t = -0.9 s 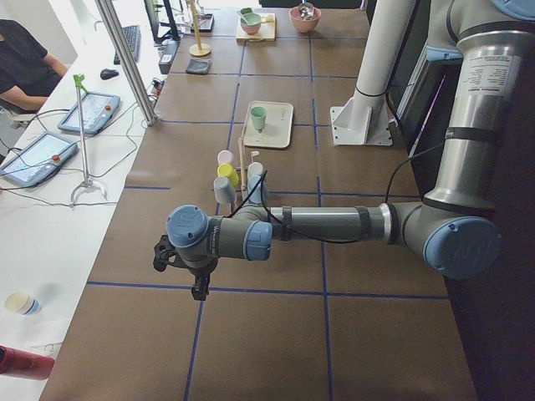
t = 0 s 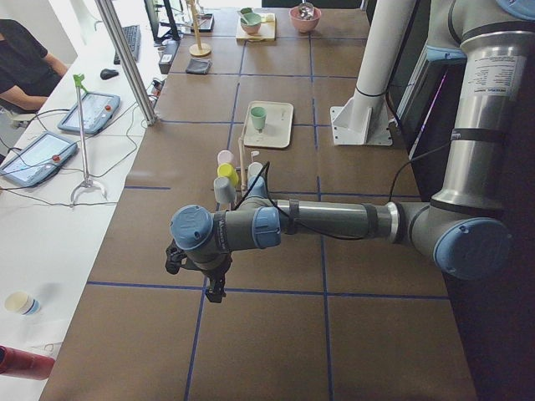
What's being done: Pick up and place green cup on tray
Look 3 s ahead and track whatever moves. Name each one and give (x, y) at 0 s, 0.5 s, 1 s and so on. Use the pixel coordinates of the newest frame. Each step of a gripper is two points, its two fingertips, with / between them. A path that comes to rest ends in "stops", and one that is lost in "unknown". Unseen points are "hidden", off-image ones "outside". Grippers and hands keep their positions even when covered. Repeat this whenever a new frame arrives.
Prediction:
robot's left gripper: (223, 295)/(229, 263) (231, 310)/(236, 277) (227, 309)/(232, 278) (225, 303)/(230, 272) stops

